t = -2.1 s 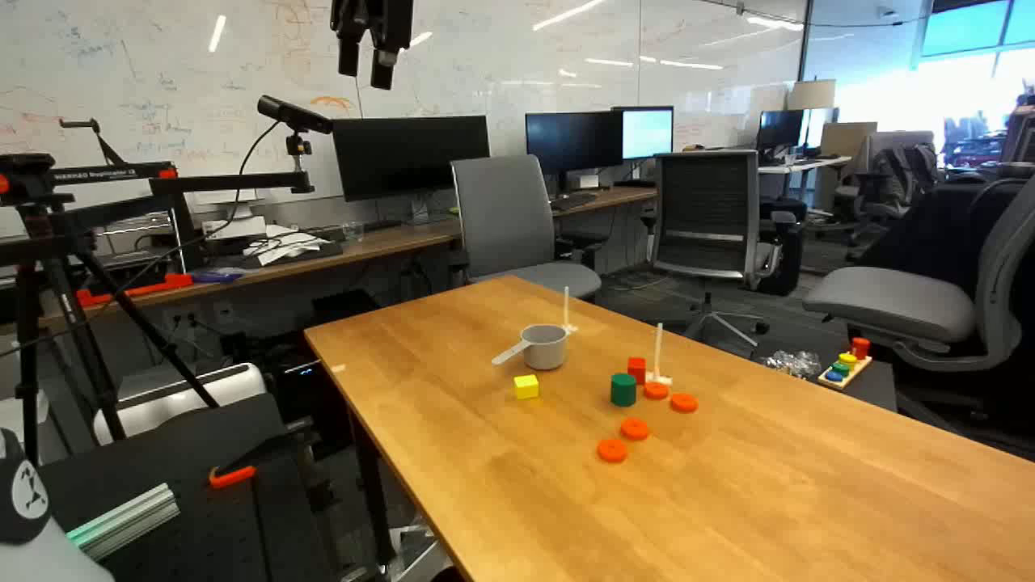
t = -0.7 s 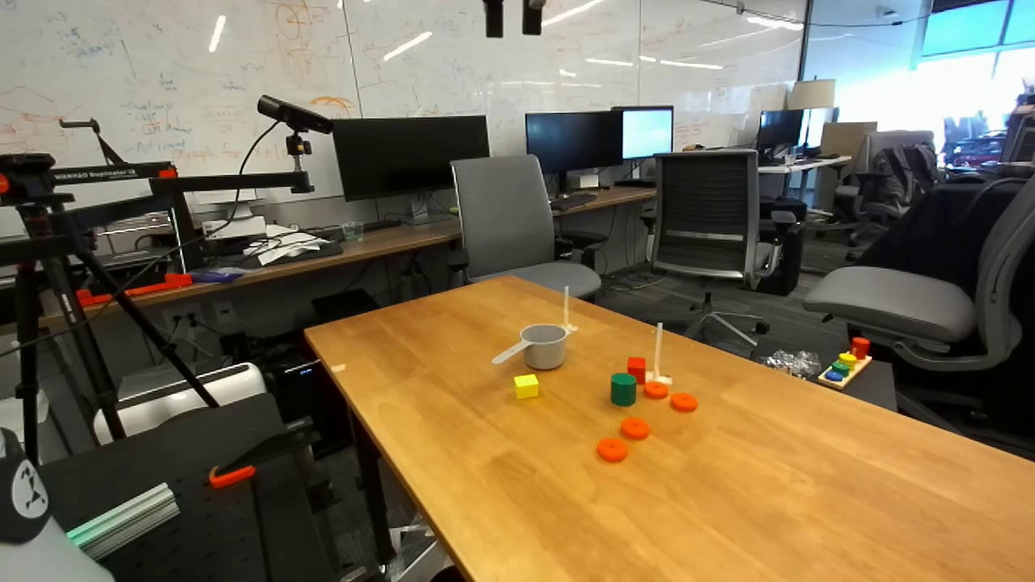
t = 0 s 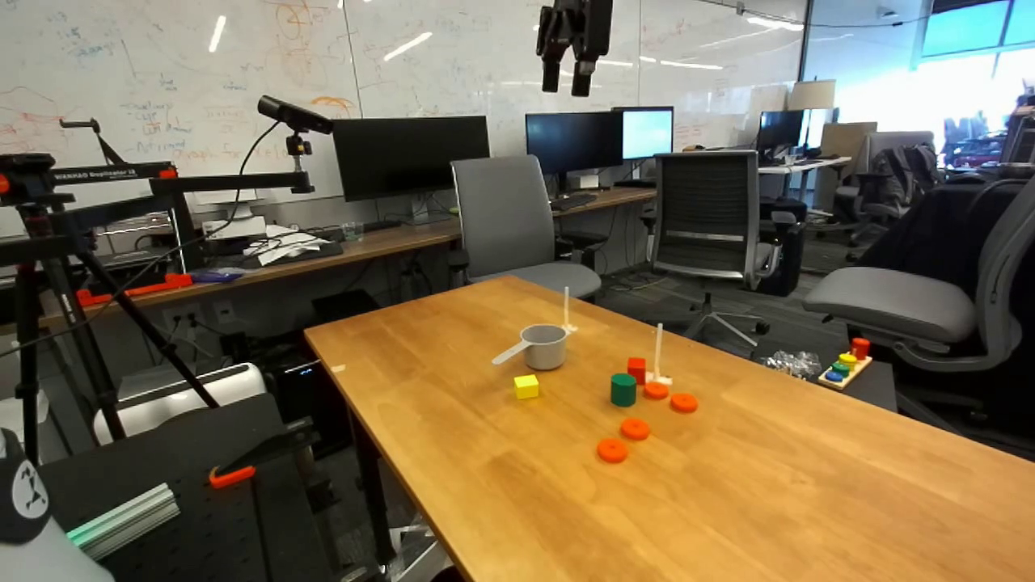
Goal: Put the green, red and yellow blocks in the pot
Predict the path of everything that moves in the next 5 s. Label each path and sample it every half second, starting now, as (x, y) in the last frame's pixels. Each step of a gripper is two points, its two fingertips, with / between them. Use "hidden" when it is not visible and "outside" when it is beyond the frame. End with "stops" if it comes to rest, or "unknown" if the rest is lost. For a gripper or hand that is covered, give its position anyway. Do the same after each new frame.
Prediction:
gripper: (582, 96)/(553, 93) (617, 175)/(588, 168) (620, 247)/(595, 235) (621, 266)/(598, 253) (626, 334)/(604, 317) (602, 347)/(572, 338) (622, 306)/(590, 299) (632, 293)/(608, 280) (642, 303)/(623, 283) (630, 346)/(620, 322) (634, 357)/(632, 334)

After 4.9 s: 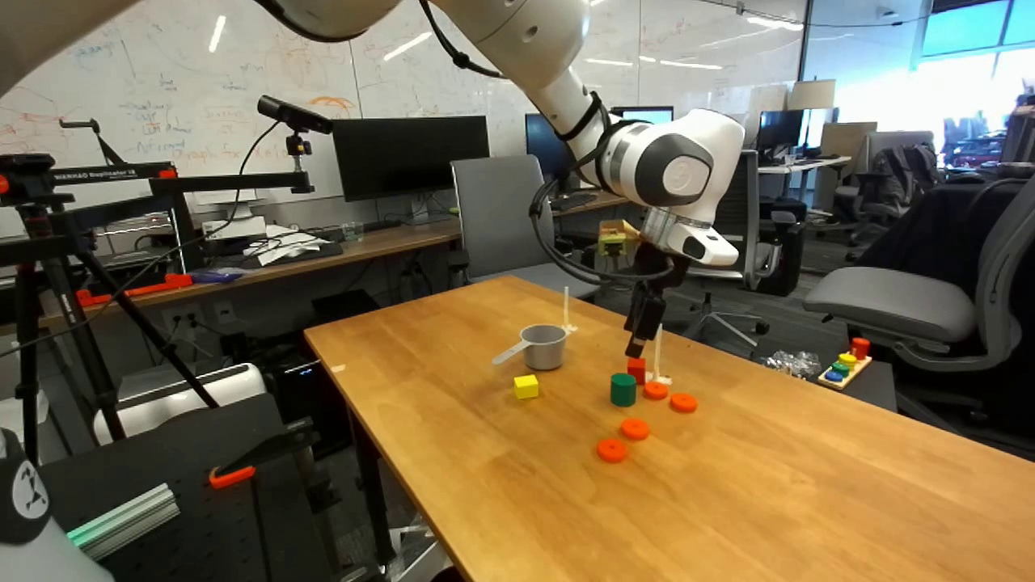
green cylinder block: (623, 390) (623, 390) (623, 390) (623, 390) (623, 390) (627, 392) (626, 383) (608, 308) (584, 273) (567, 284) (560, 293)
gripper: (633, 357)/(630, 334) (618, 366)/(622, 343) (607, 384)/(616, 360) (612, 391)/(622, 367) (612, 395)/(621, 376) (615, 395)/(620, 384) (616, 382)/(621, 370) (600, 308)/(603, 297) (575, 278)/(578, 267) (558, 288)/(562, 277) (553, 294)/(558, 284)

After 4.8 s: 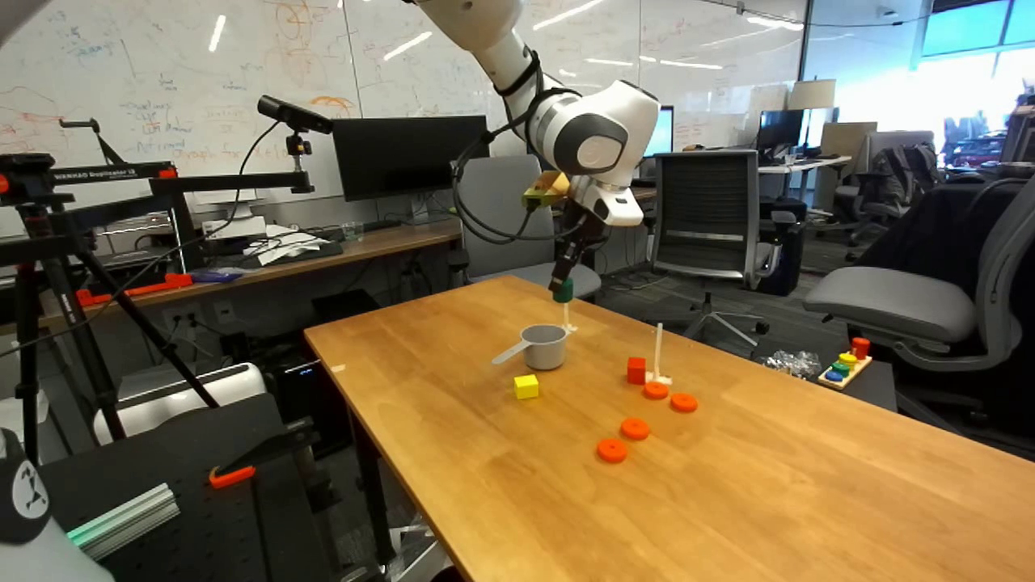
green cylinder block: (563, 289) (555, 298) (547, 310) hidden hidden hidden hidden hidden hidden hidden hidden
gripper: (554, 292)/(559, 282) (547, 300)/(552, 290) (537, 315)/(543, 305) (532, 325)/(543, 309) (562, 322)/(575, 298) (614, 319)/(623, 294) (635, 332)/(640, 307) (641, 351)/(645, 327) (636, 366)/(640, 342) (633, 374)/(637, 351) (634, 373)/(637, 361)

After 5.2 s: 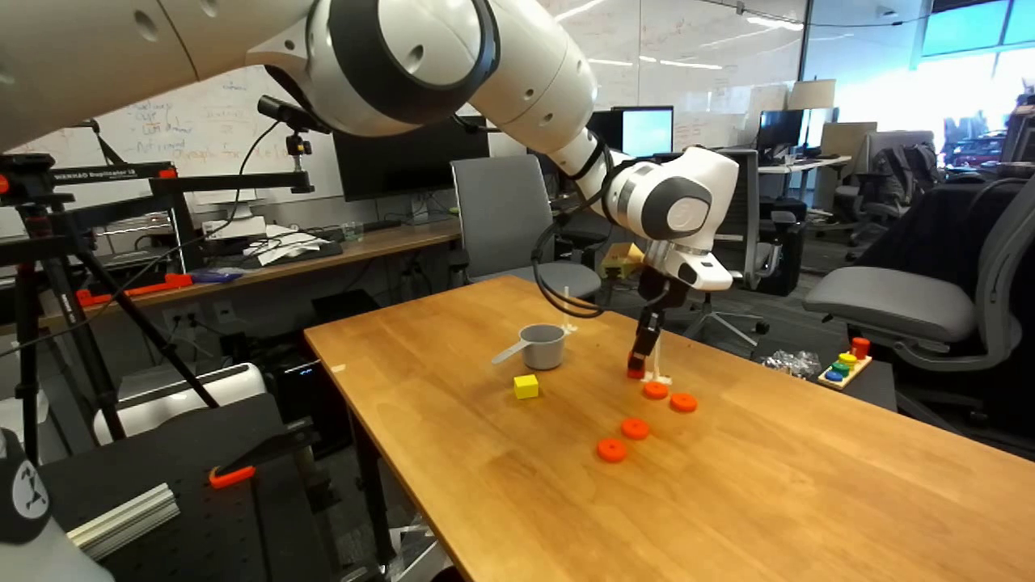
red block: (636, 365) (617, 327) (598, 316) (578, 307) (558, 297) (549, 302) (545, 309) (548, 335) (547, 336) (547, 336) hidden
gripper: (635, 370)/(637, 360) (616, 335)/(618, 325) (598, 292)/(600, 283) (571, 292)/(575, 284) (556, 301)/(560, 292) (545, 305)/(550, 296) (539, 314)/(546, 304) (534, 323)/(552, 302) (526, 353)/(547, 330) (526, 372)/(541, 352) (538, 373)/(544, 351)

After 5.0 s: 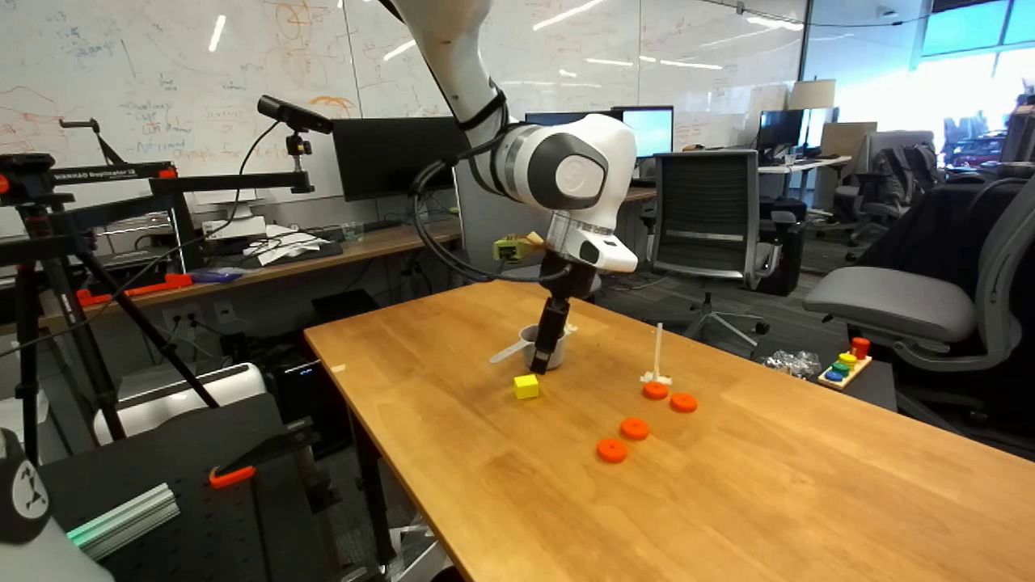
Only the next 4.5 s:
yellow block: (526, 386) (526, 386) (526, 386) (526, 386) (526, 386) (527, 388) (550, 344) (559, 301) (547, 306) (540, 331)
gripper: (538, 373)/(544, 351) (531, 377)/(535, 352) (526, 379)/(531, 353) (520, 393)/(526, 366) (519, 401)/(524, 376) (521, 396)/(524, 386) (548, 355)/(551, 346) (556, 304)/(558, 295) (543, 299)/(547, 289) (541, 309)/(550, 288)

